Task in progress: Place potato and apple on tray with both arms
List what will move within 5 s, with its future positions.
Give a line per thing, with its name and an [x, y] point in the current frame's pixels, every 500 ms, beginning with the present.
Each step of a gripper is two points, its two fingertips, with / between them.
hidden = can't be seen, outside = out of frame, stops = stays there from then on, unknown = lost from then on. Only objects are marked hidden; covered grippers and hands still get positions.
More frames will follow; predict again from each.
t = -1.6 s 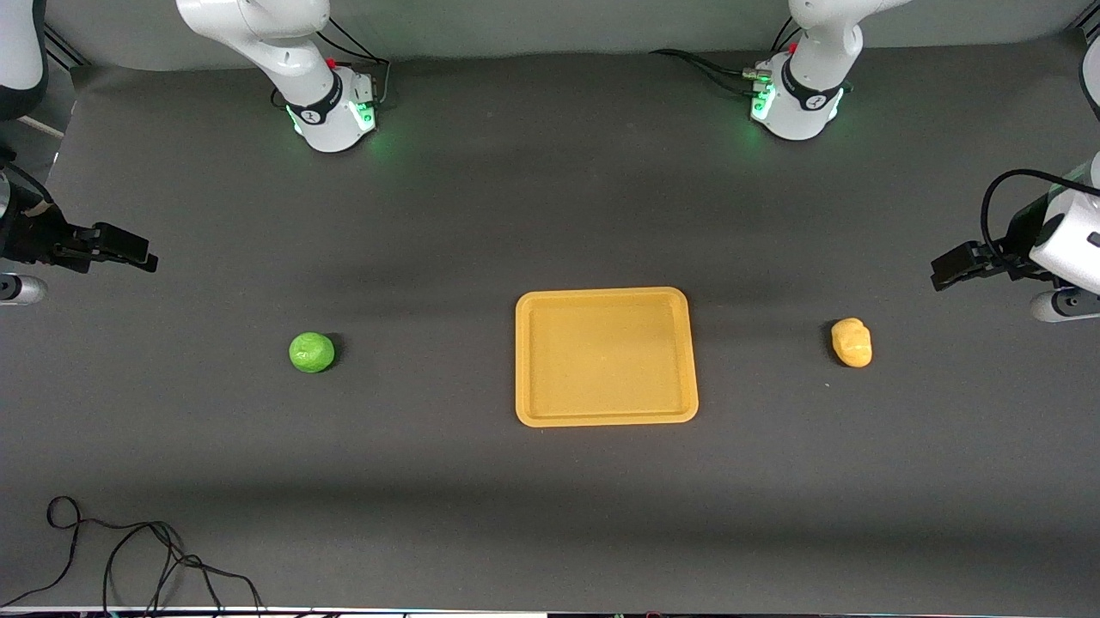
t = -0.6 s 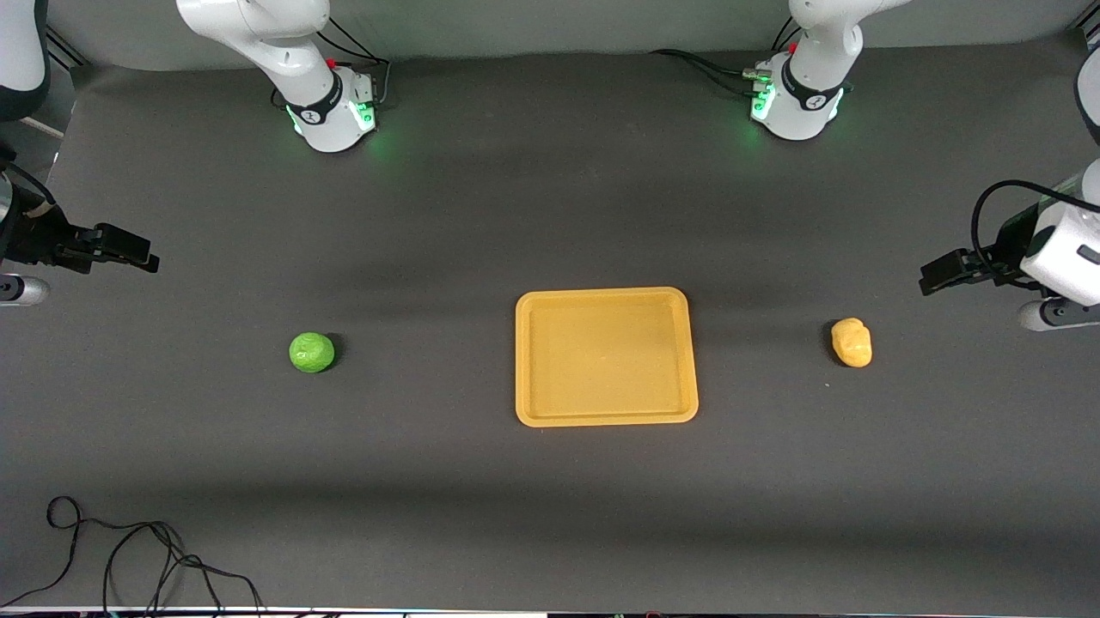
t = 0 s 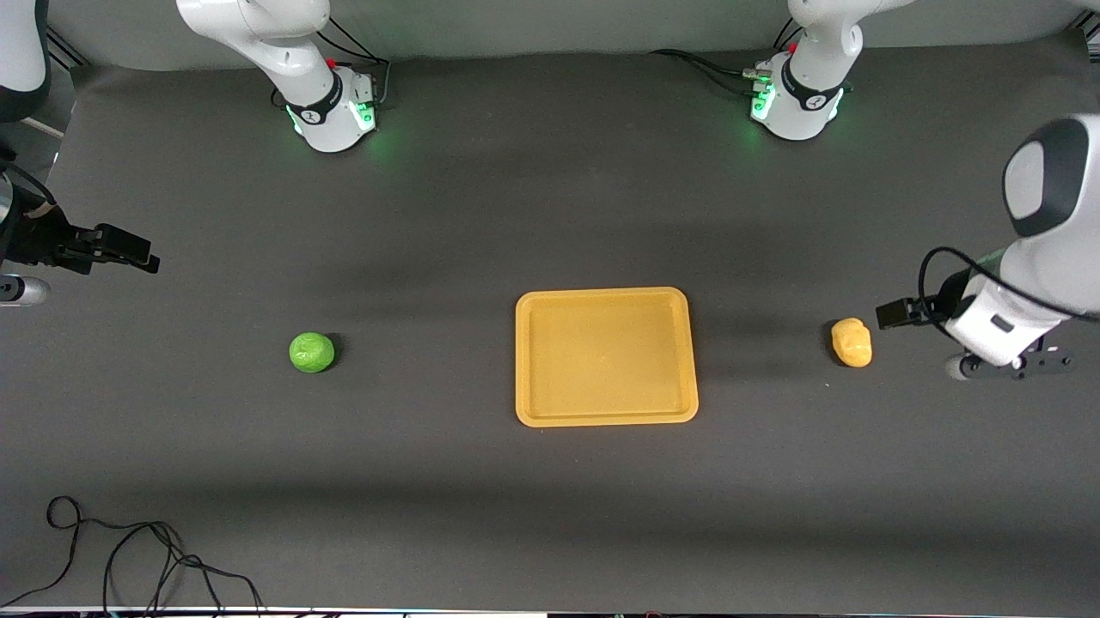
yellow potato: [851, 342] [851, 342] [851, 342] [851, 342] [846, 342] [851, 345] [852, 338] [794, 331] [709, 329] [665, 334] [662, 339]
robot's left gripper: [883, 324]/[944, 319] [856, 367]/[908, 363] [835, 357]/[882, 352] [830, 351]/[876, 346] [829, 348]/[870, 343] [835, 346]/[865, 342] [845, 349]/[880, 347] [793, 319]/[833, 319] [677, 318]/[713, 318] [643, 339]/[674, 336] [646, 340]/[676, 336]

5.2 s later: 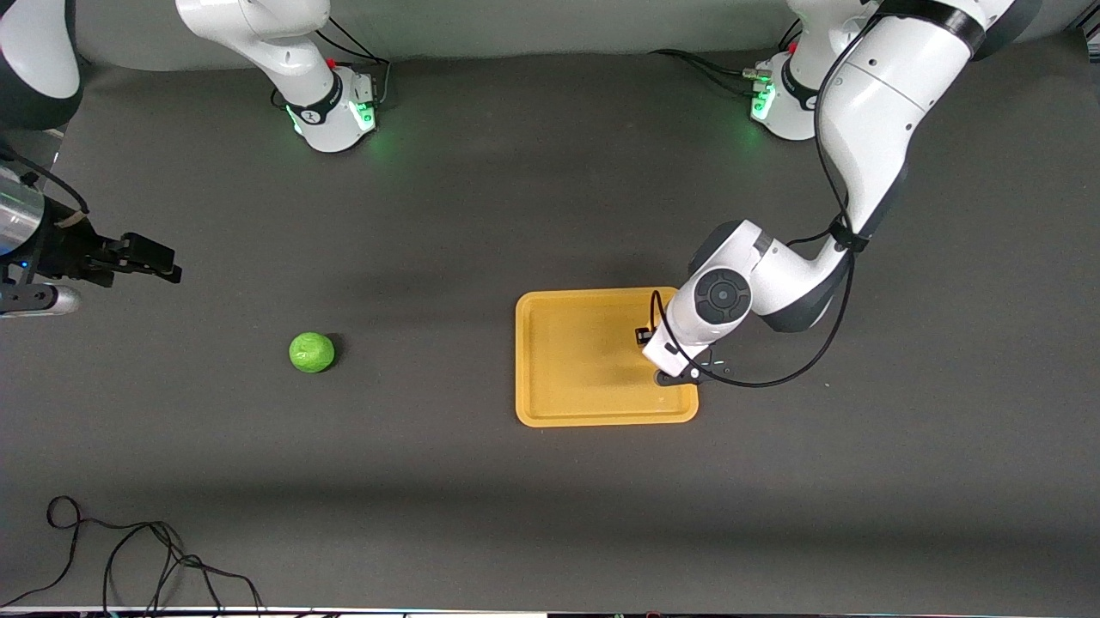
green apple: [311, 352] [311, 352] [311, 352] [311, 352] [311, 352] [309, 353] [357, 345] [408, 335] [474, 323] [579, 318] [592, 341]
robot's left gripper: [650, 342]/[680, 338] [648, 344]/[681, 339] [647, 349]/[692, 341] [721, 358]/[775, 349] [861, 325]/[925, 320] [936, 285]/[1006, 283] [936, 252]/[1006, 249] [940, 235]/[1011, 233] [940, 235]/[1011, 232] [948, 244]/[1019, 241] [949, 245]/[1020, 242]
robot's right gripper: [113, 280]/[176, 277] [145, 297]/[206, 291] [223, 322]/[275, 316] [262, 343]/[308, 339] [281, 350]/[325, 345] [289, 353]/[327, 349] [264, 355]/[302, 351] [258, 336]/[305, 331] [448, 321]/[494, 324] [567, 311]/[608, 314] [568, 342]/[605, 345]

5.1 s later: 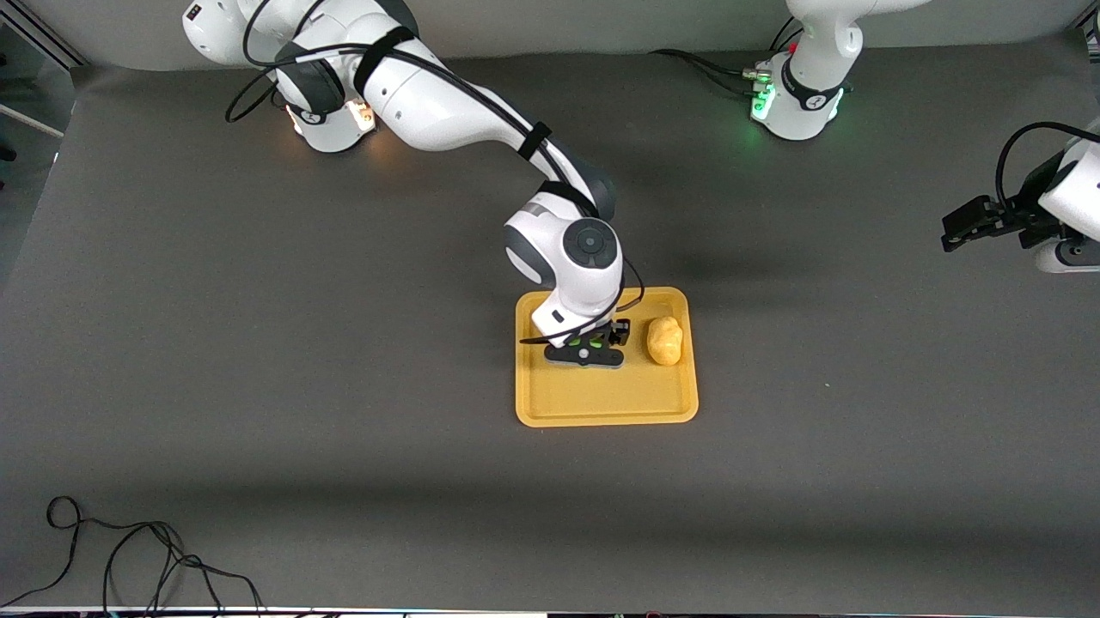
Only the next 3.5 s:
robot's right gripper: [567, 344]/[604, 347] [570, 349]/[606, 352] [568, 348]/[613, 352] [546, 322]/[600, 329] [373, 297]/[441, 300] [154, 279]/[223, 276] [79, 273]/[144, 273] [82, 273]/[147, 273]

